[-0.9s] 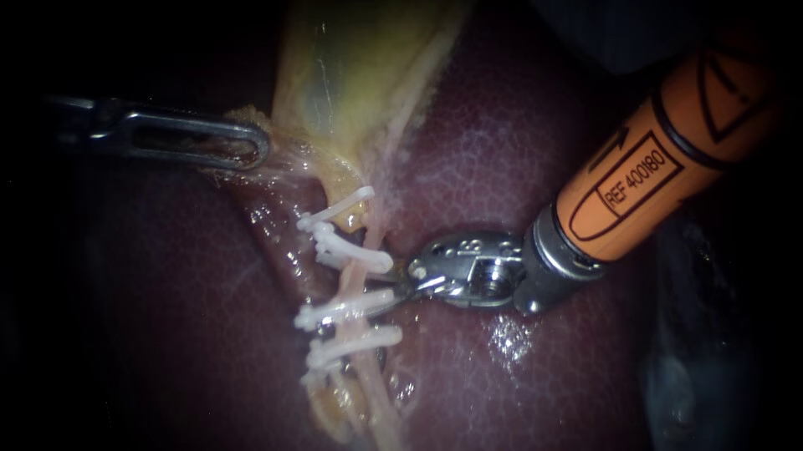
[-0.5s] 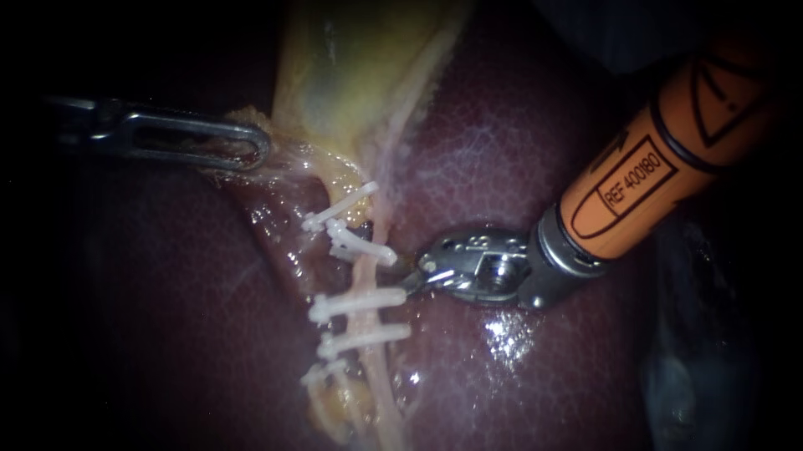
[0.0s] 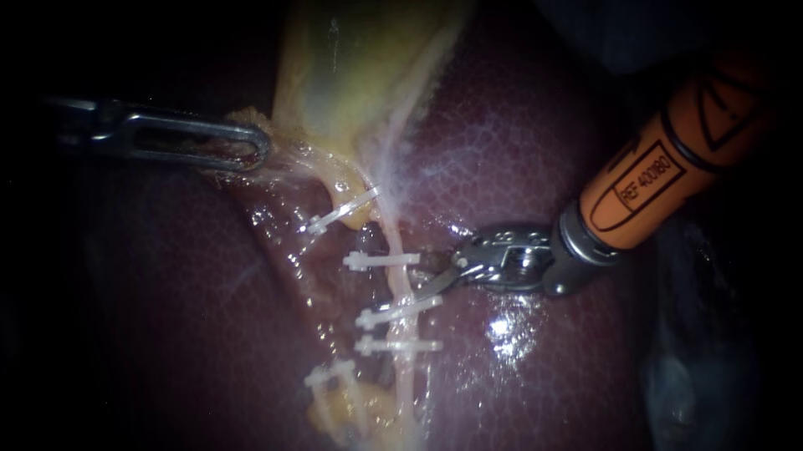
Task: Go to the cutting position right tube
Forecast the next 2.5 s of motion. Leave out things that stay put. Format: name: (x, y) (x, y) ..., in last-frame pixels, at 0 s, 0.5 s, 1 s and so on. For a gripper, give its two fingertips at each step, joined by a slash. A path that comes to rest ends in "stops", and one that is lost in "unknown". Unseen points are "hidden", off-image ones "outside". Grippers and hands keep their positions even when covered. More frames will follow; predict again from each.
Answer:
pale pink tube with white clips: (400, 311) (395, 311) (391, 311) (387, 311) (381, 311) (374, 311)
right gripper: (395, 261)/(394, 313) (406, 247)/(414, 292) (393, 268)/(404, 301) (364, 275)/(371, 306) (335, 281)/(342, 314) (305, 283)/(333, 328)

